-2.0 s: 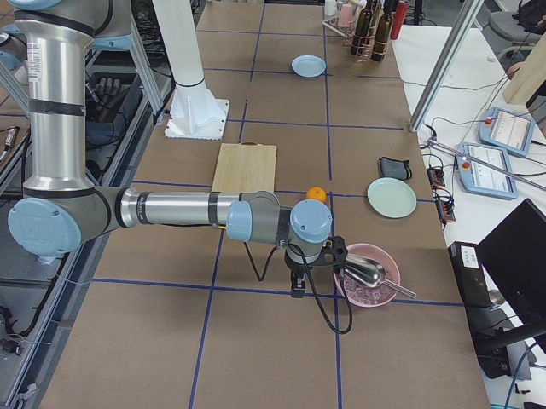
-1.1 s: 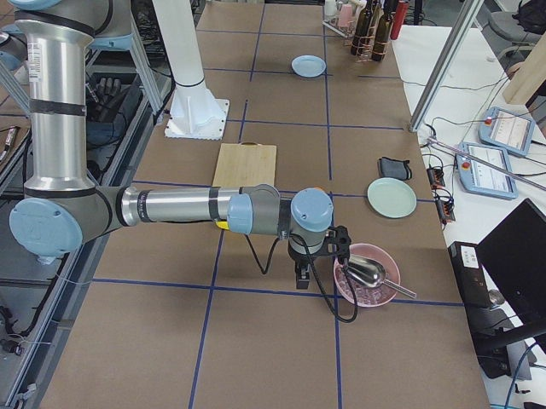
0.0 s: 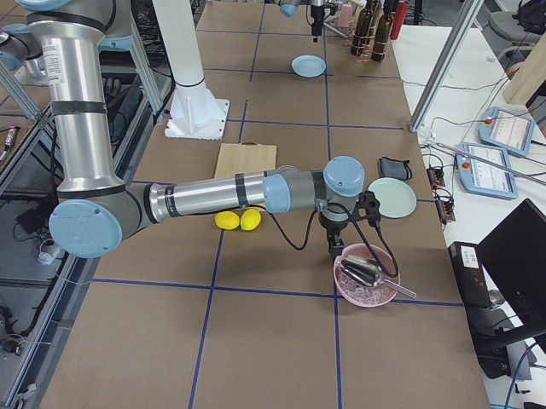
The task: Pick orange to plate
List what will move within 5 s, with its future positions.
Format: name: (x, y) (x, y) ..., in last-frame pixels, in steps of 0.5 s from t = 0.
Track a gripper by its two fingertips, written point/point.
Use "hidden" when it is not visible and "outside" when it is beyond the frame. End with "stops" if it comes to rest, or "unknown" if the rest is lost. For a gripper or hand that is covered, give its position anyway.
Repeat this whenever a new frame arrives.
light blue plate: (309, 66) (309, 66) (308, 66) (307, 67) (306, 68) (310, 76) (313, 84) (313, 96) (311, 111) (309, 118) (309, 121)
robot's left gripper: (321, 33)/(317, 40) (317, 46)/(314, 53) (313, 55)/(311, 60) (312, 57)/(311, 60) (311, 57)/(311, 58) (313, 47)/(313, 47) (318, 60)/(318, 60) (307, 92)/(307, 92) (307, 104)/(307, 105) (306, 104)/(307, 106) (307, 90)/(310, 93)
robot's right gripper: (327, 221)/(332, 250) (329, 214)/(333, 242) (329, 209)/(332, 236) (330, 207)/(333, 234) (330, 205)/(333, 232) (331, 199)/(333, 226) (326, 180)/(326, 204) (320, 171)/(319, 193) (316, 172)/(316, 193) (314, 174)/(314, 194) (319, 176)/(320, 195)

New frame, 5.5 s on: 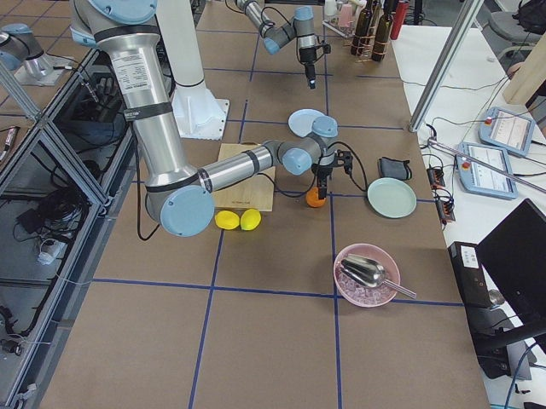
orange: (316, 197) (316, 198) (316, 196) (317, 192) (317, 180) (314, 151) (312, 122) (311, 117) stops
robot's left gripper: (311, 85)/(313, 87) (312, 84)/(314, 86) (312, 83)/(314, 86) (312, 82)/(314, 85) (319, 72)/(320, 74) (325, 49)/(321, 54) (328, 34)/(324, 40) (329, 32)/(326, 38) (329, 30)/(326, 37) (334, 7)/(329, 17) outside
robot's right gripper: (320, 180)/(321, 198) (319, 185)/(320, 203) (317, 188)/(318, 205) (317, 188)/(318, 204) (322, 172)/(322, 187) (323, 133)/(323, 147) (316, 113)/(315, 125) (311, 109)/(310, 120) (314, 104)/(313, 117) (323, 111)/(325, 125) (328, 153)/(336, 171)

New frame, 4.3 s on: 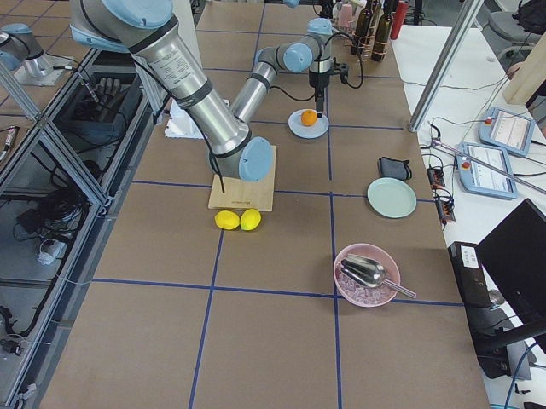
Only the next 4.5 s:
robot's left gripper: (333, 16)/(328, 26) outside/(326, 0) outside outside stops
robot's right gripper: (319, 105)/(320, 118) (329, 138)/(335, 155) (324, 189)/(332, 213) (318, 249)/(326, 279) (313, 266)/(317, 297) stops

